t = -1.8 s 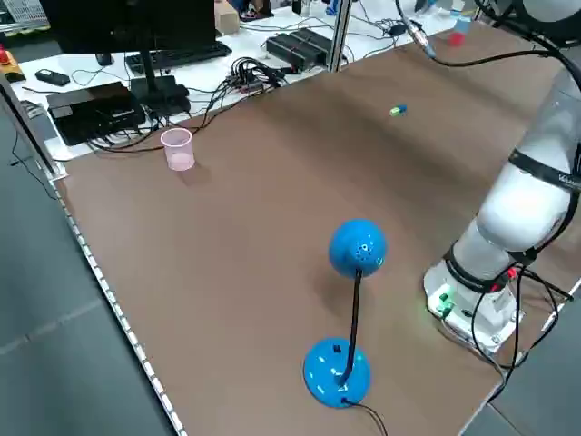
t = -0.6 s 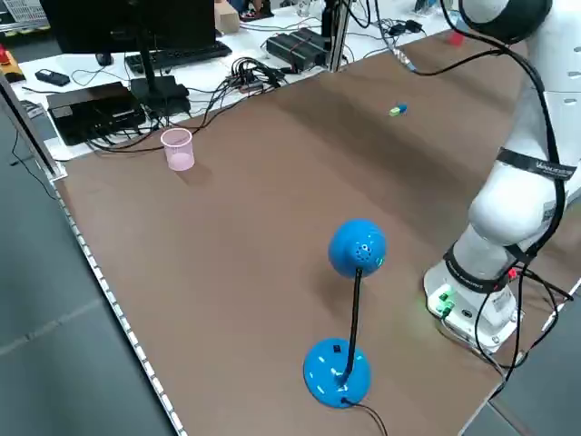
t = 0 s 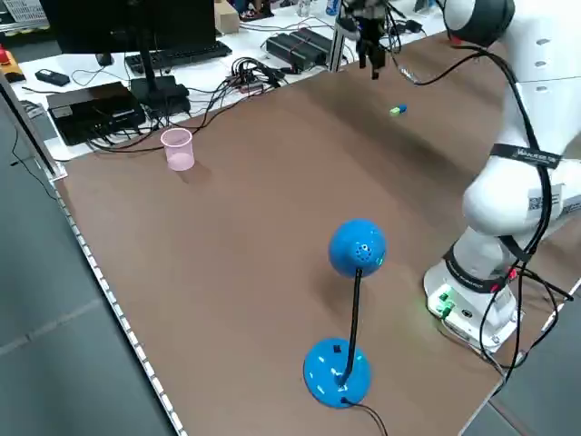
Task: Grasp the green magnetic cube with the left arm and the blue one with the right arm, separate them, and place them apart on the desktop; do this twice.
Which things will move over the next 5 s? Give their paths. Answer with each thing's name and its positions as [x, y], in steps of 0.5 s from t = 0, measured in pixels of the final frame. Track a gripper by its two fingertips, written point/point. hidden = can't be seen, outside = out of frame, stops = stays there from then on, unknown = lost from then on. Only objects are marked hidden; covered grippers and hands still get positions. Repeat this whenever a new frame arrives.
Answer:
left gripper: [362, 67]/[375, 78] [367, 78]/[381, 90] [373, 90]/[387, 101] [377, 98]/[393, 111] [380, 103]/[398, 117] [382, 106]/[399, 119] [382, 106]/[398, 117] [385, 109]/[397, 117] [387, 111]/[396, 117] [381, 111]/[388, 116] [369, 111]/[375, 115]
right gripper: outside outside outside [407, 97]/[419, 107] [402, 101]/[415, 110] [401, 103]/[412, 112] [401, 104]/[411, 112] stops

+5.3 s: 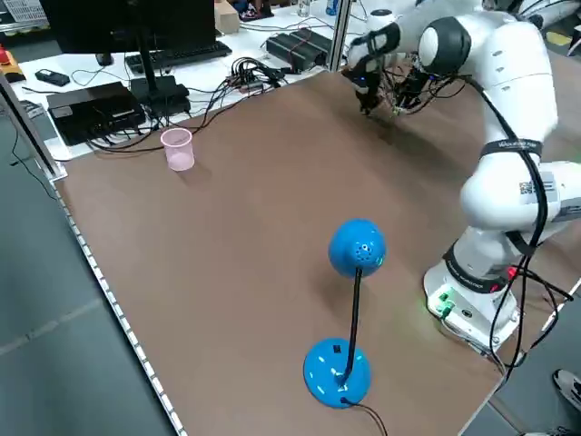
green magnetic cube: [364, 113] hidden hidden [332, 92] stops
left gripper: [361, 111]/[368, 114] [354, 93]/[364, 100] [349, 77]/[362, 88] [355, 73]/[369, 87] [364, 78]/[378, 93] [374, 91]/[388, 103] [385, 104]/[397, 113] [388, 107]/[400, 115] stops

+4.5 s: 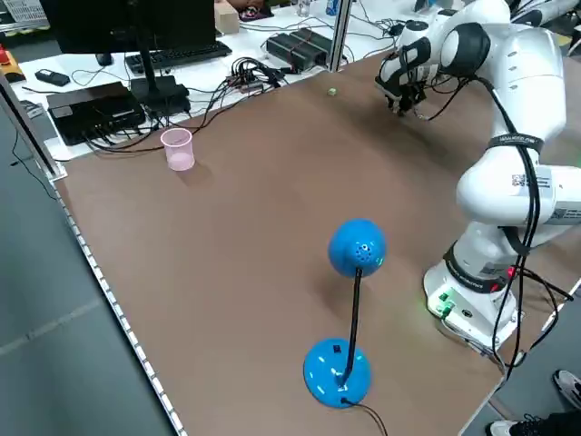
green magnetic cube: hidden hidden hidden [381, 107] [417, 124] [445, 137] hidden hidden hidden hidden hidden
left gripper: [390, 108]/[400, 115] [391, 109]/[399, 115] [391, 111]/[398, 115] [379, 105]/[385, 109] [414, 125]/[420, 126] [445, 142]/[453, 141] [466, 151]/[476, 153] [486, 160]/[499, 164] [458, 140]/[473, 147] [417, 113]/[433, 122] [386, 93]/[403, 104]

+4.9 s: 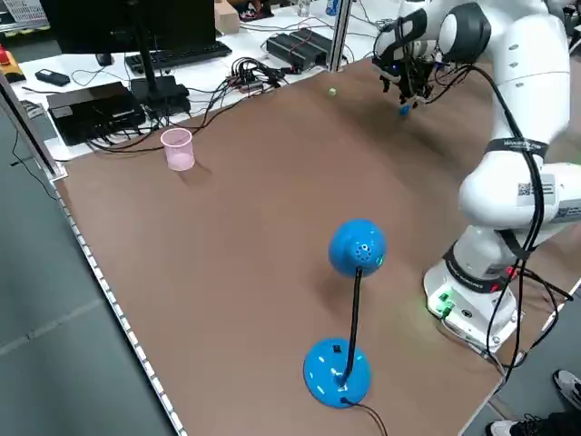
left gripper: [385, 92]/[402, 103] [388, 96]/[405, 107] [392, 100]/[408, 112] [394, 104]/[407, 113] [397, 108]/[406, 115] [399, 108]/[405, 113] [399, 97]/[405, 101] stops
right gripper: [401, 100]/[415, 107] [402, 100]/[416, 108] [403, 101]/[417, 109] [404, 102]/[415, 110] [404, 104]/[413, 110] [407, 104]/[414, 109] [418, 97]/[425, 102] [417, 95]/[423, 100] [413, 95]/[418, 99] [410, 92]/[416, 97] [406, 90]/[413, 95]

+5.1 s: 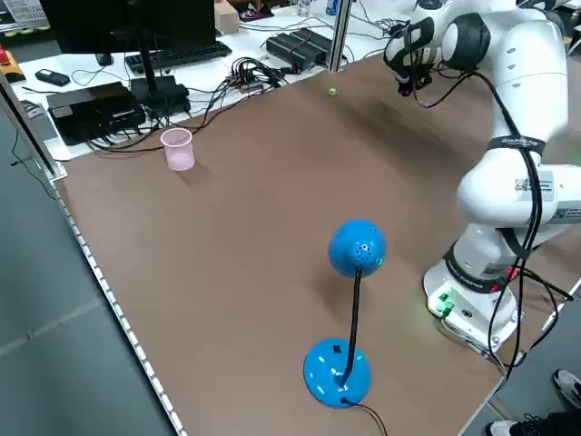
left gripper: [400, 93]/[406, 96] [398, 92]/[403, 96] [395, 92]/[401, 96] [400, 93]/[405, 97] [415, 96]/[420, 100] [418, 90]/[424, 95] [402, 69]/[410, 77] [387, 48]/[397, 59] [362, 28]/[372, 39] [331, 11]/[340, 21] [331, 8]/[341, 17]
right gripper: [406, 90]/[412, 94] [406, 89]/[413, 94] [407, 89]/[414, 93] [415, 87]/[422, 91] [435, 84]/[441, 88] [452, 86]/[458, 90] [466, 95]/[472, 99] [480, 104]/[485, 109] [495, 114]/[500, 120] [508, 123]/[514, 130] [505, 122]/[510, 128]

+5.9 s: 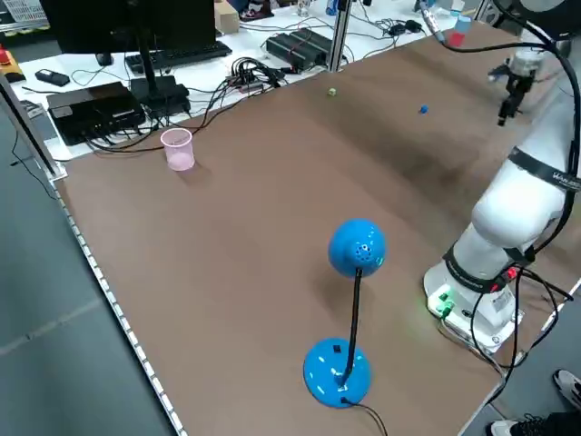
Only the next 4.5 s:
blue magnetic cube: [424, 109] [424, 109] [424, 109] [424, 109] [424, 109] [424, 108] [424, 107] [417, 98] [408, 86] [399, 74]
left gripper: [332, 3]/[342, 11] [331, 6]/[341, 15] [329, 8]/[339, 18] [326, 9]/[336, 18] [324, 11]/[334, 20] [321, 10]/[331, 20] [318, 10]/[328, 19] [316, 12]/[326, 21] [314, 14]/[324, 24] [311, 16]/[321, 26]
right gripper: [499, 119]/[502, 125] [462, 98]/[463, 104] [435, 89]/[436, 96] [424, 98]/[426, 105] [420, 104]/[425, 111] [420, 104]/[425, 110] [420, 104]/[426, 109] [413, 95]/[419, 99] [405, 82]/[410, 87] [396, 70]/[401, 74]

